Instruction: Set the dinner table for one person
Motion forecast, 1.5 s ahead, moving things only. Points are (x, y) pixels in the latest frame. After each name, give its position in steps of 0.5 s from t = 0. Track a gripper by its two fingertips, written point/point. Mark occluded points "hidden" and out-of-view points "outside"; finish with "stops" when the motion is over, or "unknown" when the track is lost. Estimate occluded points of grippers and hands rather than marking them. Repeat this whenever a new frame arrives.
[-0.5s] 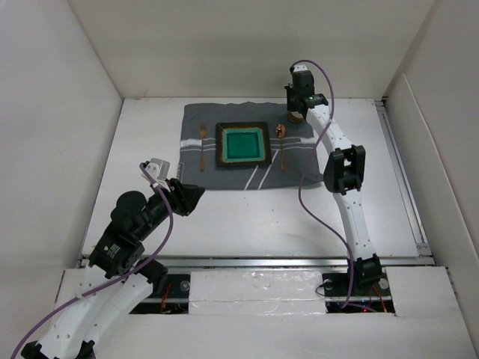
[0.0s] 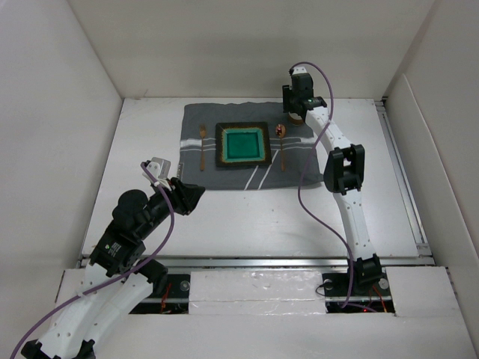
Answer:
robot's left gripper: (199, 185)/(204, 187) (196, 184)/(209, 187) (178, 179)/(196, 182) (145, 175)/(165, 174)
robot's right gripper: (287, 107)/(297, 106) (295, 67)/(320, 68) (340, 124)/(362, 132) (355, 153)/(372, 164)

